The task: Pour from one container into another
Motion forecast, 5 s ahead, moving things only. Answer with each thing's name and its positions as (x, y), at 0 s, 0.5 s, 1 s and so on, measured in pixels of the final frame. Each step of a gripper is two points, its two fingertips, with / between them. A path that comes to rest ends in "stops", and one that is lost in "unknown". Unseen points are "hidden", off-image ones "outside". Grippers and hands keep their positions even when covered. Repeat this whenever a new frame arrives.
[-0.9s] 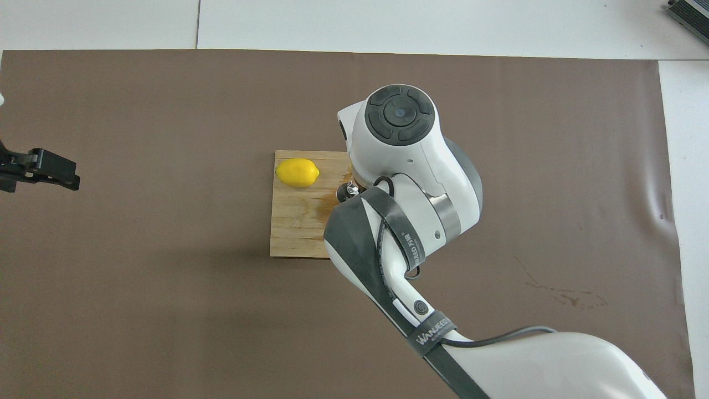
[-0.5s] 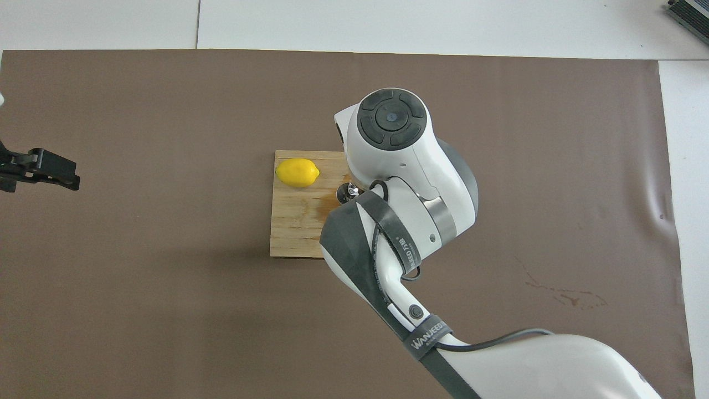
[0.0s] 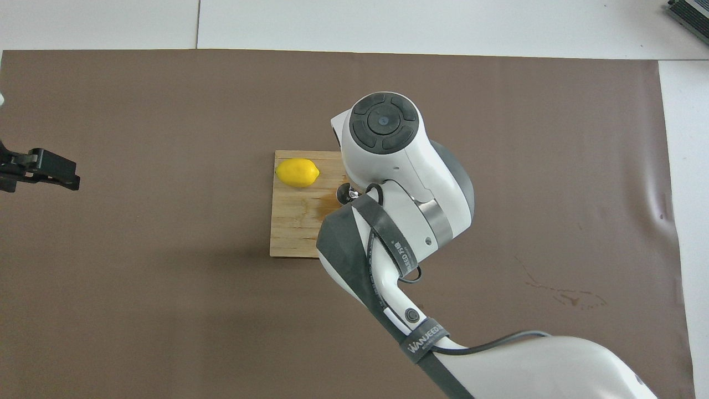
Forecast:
small clear glass: (358, 190) (358, 190) hidden hidden (368, 172) (412, 154) (479, 154) (535, 186) (570, 209) (560, 207) (555, 202)
robot's right gripper: (375, 180)/(367, 201) (375, 181)/(367, 203) (373, 180)/(366, 201) (372, 181)/(365, 202) (373, 177)/(366, 199) (413, 146)/(405, 169) (500, 134)/(497, 157) (559, 175)/(558, 196) (572, 202)/(573, 222) (563, 197)/(564, 217) (556, 191)/(557, 211)

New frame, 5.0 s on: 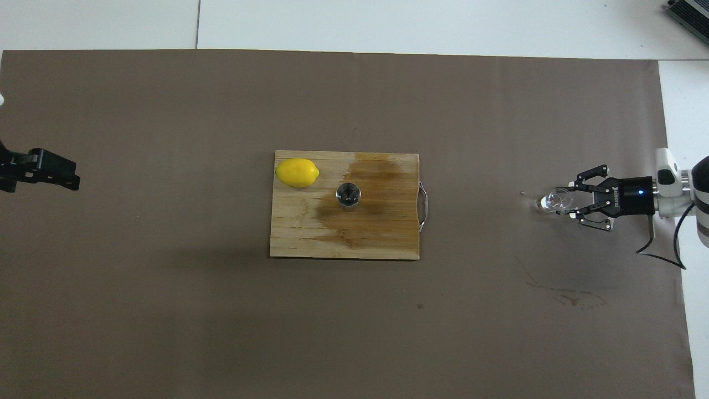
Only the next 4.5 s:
robot's right gripper: (555, 191)/(556, 210) (561, 170)/(562, 207) (576, 143)/(569, 183) (590, 145)/(562, 169) (632, 152)/(582, 159) (681, 160)/(619, 157) outside/(659, 180) outside/(657, 190) (708, 196)/(645, 190) (699, 194)/(636, 189)

